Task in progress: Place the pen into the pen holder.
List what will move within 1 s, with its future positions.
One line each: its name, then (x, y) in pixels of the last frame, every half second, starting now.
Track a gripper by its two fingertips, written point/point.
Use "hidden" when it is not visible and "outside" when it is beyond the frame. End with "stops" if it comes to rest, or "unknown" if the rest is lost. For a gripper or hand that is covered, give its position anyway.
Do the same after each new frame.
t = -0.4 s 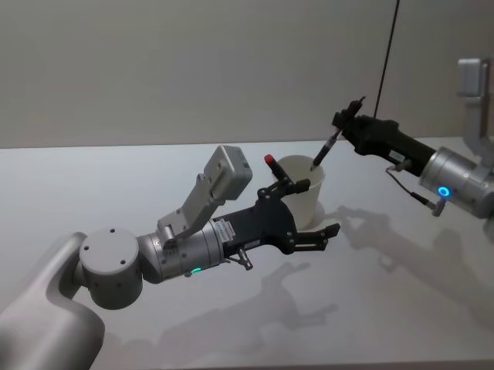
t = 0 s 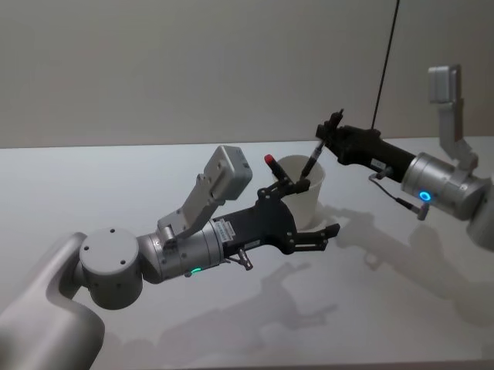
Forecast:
black pen: (320, 146) (315, 181) (312, 180)
robot's right gripper: (318, 131)/(322, 128) (300, 139)/(315, 131) (293, 142)/(322, 127)

